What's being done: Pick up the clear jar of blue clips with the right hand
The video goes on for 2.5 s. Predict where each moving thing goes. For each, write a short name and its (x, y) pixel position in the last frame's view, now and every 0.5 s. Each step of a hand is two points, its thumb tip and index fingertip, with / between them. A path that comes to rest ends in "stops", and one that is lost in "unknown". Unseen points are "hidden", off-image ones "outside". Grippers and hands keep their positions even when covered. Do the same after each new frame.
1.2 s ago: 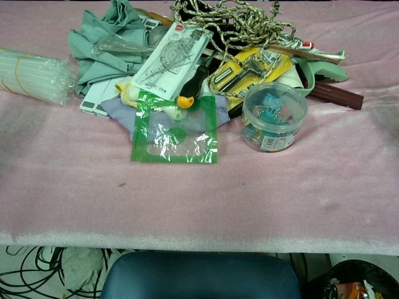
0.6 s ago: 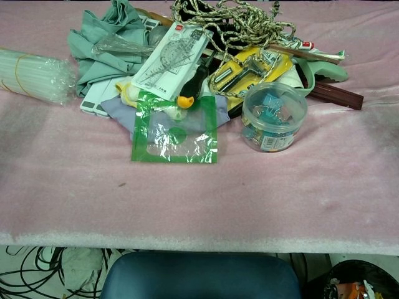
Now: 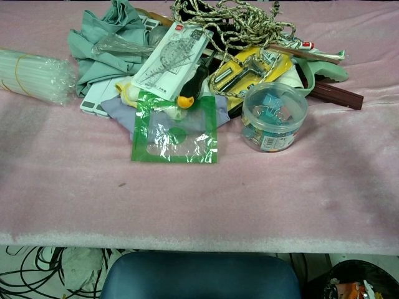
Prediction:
clear jar of blue clips: (274, 117) (274, 117) (274, 117) (274, 115) (271, 109) (296, 71)
right robot hand: outside (308, 132)/(264, 51) (283, 135)/(241, 65) (280, 140)/(240, 70) (278, 136)/(243, 71) (300, 101)/(269, 33)

